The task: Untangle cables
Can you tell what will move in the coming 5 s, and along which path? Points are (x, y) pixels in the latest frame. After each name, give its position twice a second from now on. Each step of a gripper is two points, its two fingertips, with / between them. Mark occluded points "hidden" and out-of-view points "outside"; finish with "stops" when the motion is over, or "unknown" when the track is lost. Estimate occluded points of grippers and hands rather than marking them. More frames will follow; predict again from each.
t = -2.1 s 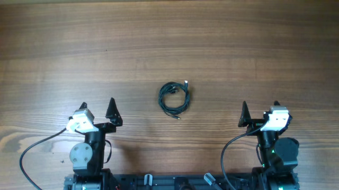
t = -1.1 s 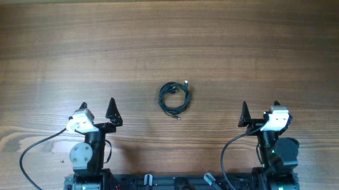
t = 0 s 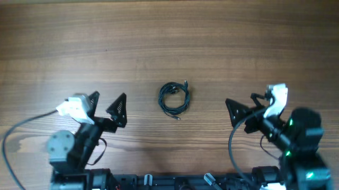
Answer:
black cable one: (174, 98) (174, 98) (174, 98) (174, 98) (174, 98) (174, 98) (173, 96) (169, 80) (163, 92) (155, 121) (155, 121)
black cable two: (174, 99) (174, 99) (174, 99) (174, 99) (174, 99) (174, 99) (173, 97) (169, 84) (164, 96) (156, 123) (156, 123)
black cable three: (174, 98) (174, 98) (174, 98) (174, 98) (174, 98) (174, 98) (173, 96) (169, 82) (164, 94) (155, 122) (155, 122)
robot's left gripper: (99, 92)/(124, 94) (119, 99)/(139, 99) (138, 80)/(158, 80) (153, 87)/(172, 88) (155, 97)/(170, 98) (160, 96)/(167, 96) (162, 99)/(162, 99) (165, 73)/(165, 73) (156, 51)/(157, 51) (137, 63)/(156, 65) (75, 85)/(95, 74)
robot's right gripper: (228, 100)/(251, 95) (216, 106)/(239, 107) (199, 87)/(223, 79) (222, 81)/(252, 81) (226, 82)/(256, 82) (227, 84)/(257, 84) (227, 84)/(257, 83) (212, 84)/(240, 80) (196, 92)/(217, 81) (181, 103)/(199, 89) (156, 112)/(179, 105)

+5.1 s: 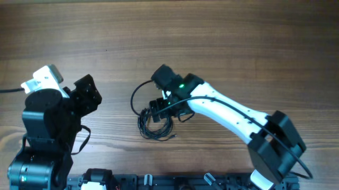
black cable one: (155, 121) (157, 123) (159, 124) (162, 120) (164, 107) (167, 95) (170, 92) (171, 92) (165, 92) (165, 87) (163, 81)
black cable two: (156, 123) (158, 124) (160, 125) (162, 121) (165, 109) (167, 96) (170, 93) (172, 92) (169, 89) (165, 88) (163, 83)
black cable three: (155, 122) (157, 123) (159, 124) (162, 120) (164, 108) (167, 96) (170, 93) (171, 93) (166, 91) (165, 88) (163, 82)
robot's left gripper: (70, 87)/(91, 76) (70, 92)/(91, 80) (70, 93)/(92, 81) (73, 96)/(97, 83) (108, 80)/(130, 79) (138, 51)/(155, 65) (153, 81)/(159, 92) (152, 93)/(152, 93) (148, 90)/(148, 90) (150, 88)/(150, 88) (140, 83)/(159, 104)
robot's right gripper: (154, 116)/(177, 110) (155, 130)/(166, 129) (163, 129)/(163, 129) (176, 76)/(177, 76) (180, 68)/(180, 67) (176, 80)/(176, 80) (179, 82)/(179, 82) (208, 69)/(209, 69) (199, 74)/(233, 67) (180, 83)/(185, 78) (199, 65)/(200, 65)

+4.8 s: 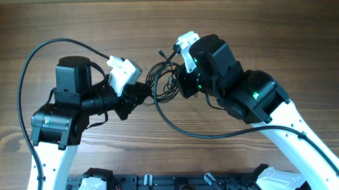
black cable one: (164, 82) (162, 80) (164, 84) (169, 97) (168, 89) (156, 86) (156, 82) (197, 106) (169, 84) (167, 110) (164, 107)
black cable two: (164, 83) (163, 82) (165, 88) (168, 102) (167, 93) (156, 89) (154, 90) (195, 108) (181, 96) (179, 101) (179, 100)
black cable three: (164, 83) (163, 82) (165, 88) (169, 100) (169, 92) (158, 88) (159, 87) (196, 115) (188, 112) stops
robot's left gripper: (148, 88)/(151, 91) (141, 83)/(159, 104) (141, 82)/(159, 102) (142, 73)/(161, 89) (123, 58)/(149, 58) (67, 70)/(92, 52) (59, 72)/(82, 57) (113, 72)/(134, 82) (123, 81)/(144, 95) (127, 82)/(147, 97) (86, 70)/(116, 71)
robot's right gripper: (179, 68)/(179, 68) (174, 65)/(174, 64) (166, 72)/(166, 72) (187, 89)/(187, 89) (200, 99)/(200, 99) (219, 102)/(220, 102) (228, 90)/(229, 89) (198, 78)/(198, 78) (194, 73)/(195, 72) (180, 99)/(208, 83) (166, 113)/(187, 95)

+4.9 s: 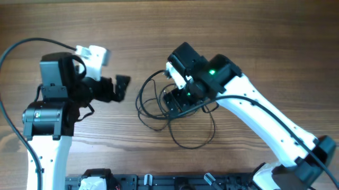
black cable one: (164, 107) (164, 107) (164, 107) (183, 73) (230, 63) (295, 77) (324, 83) (338, 91) stops
robot's left gripper: (99, 71)/(127, 77) (64, 82)/(93, 72) (65, 84)/(93, 73) (73, 85)/(100, 75) (141, 94)/(156, 105) (153, 92)/(167, 106) (151, 96)/(166, 108) (151, 97)/(167, 108) (151, 96)/(167, 106) (115, 79)/(140, 74) (87, 89)/(111, 78)
robot's right gripper: (169, 110)/(192, 94) (153, 114)/(169, 97) (158, 108)/(159, 108) (197, 29)/(197, 29) (224, 20)/(224, 20) outside outside outside outside (247, 36)/(267, 44) (209, 70)/(229, 65)

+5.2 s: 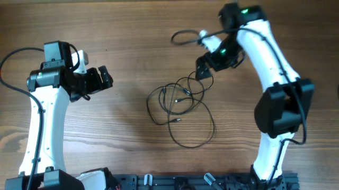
black cable two: (179, 98) (179, 97) (179, 96) (178, 95) (185, 83) (224, 47) (253, 79) hidden hidden (315, 74) (315, 74)
black cable three: (188, 115) (188, 115) (188, 115) (188, 114) (187, 111) (187, 101) stops
robot's left gripper: (88, 90)/(112, 80) (95, 88)/(119, 83) (95, 88)/(119, 83) (95, 88)/(119, 83) (96, 89)/(118, 84) (130, 92)/(148, 97) (170, 103)/(182, 121) (167, 104)/(183, 117) (167, 107)/(183, 119) stops
robot's right gripper: (196, 80)/(213, 71) (190, 69)/(211, 62) (196, 83)/(219, 82) (202, 70)/(205, 70) (206, 56)/(206, 56) (268, 8)/(269, 8) outside outside outside outside (254, 49)/(274, 57)

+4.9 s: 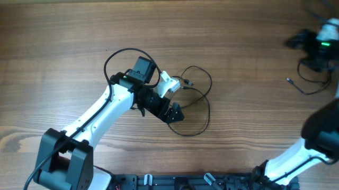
black cable three: (187, 101) (187, 101) (187, 101) (187, 101) (188, 102) (189, 102) (193, 103) (210, 79) (225, 55) hidden (329, 98)
robot's left gripper: (168, 108)/(183, 119) (123, 88)/(142, 76) (99, 99)/(122, 87) (103, 97)/(127, 89) (103, 96)/(127, 88) (103, 96)/(127, 88) (103, 96)/(127, 88) (103, 96)/(127, 88) (103, 97)/(127, 89) stops
robot's right gripper: (279, 44)/(296, 59) (206, 74)/(227, 70) (174, 115)/(189, 99) (162, 96)/(186, 94) (157, 104)/(180, 100) (168, 107)/(172, 105) (169, 106)/(169, 106) (189, 74)/(190, 74) outside outside outside

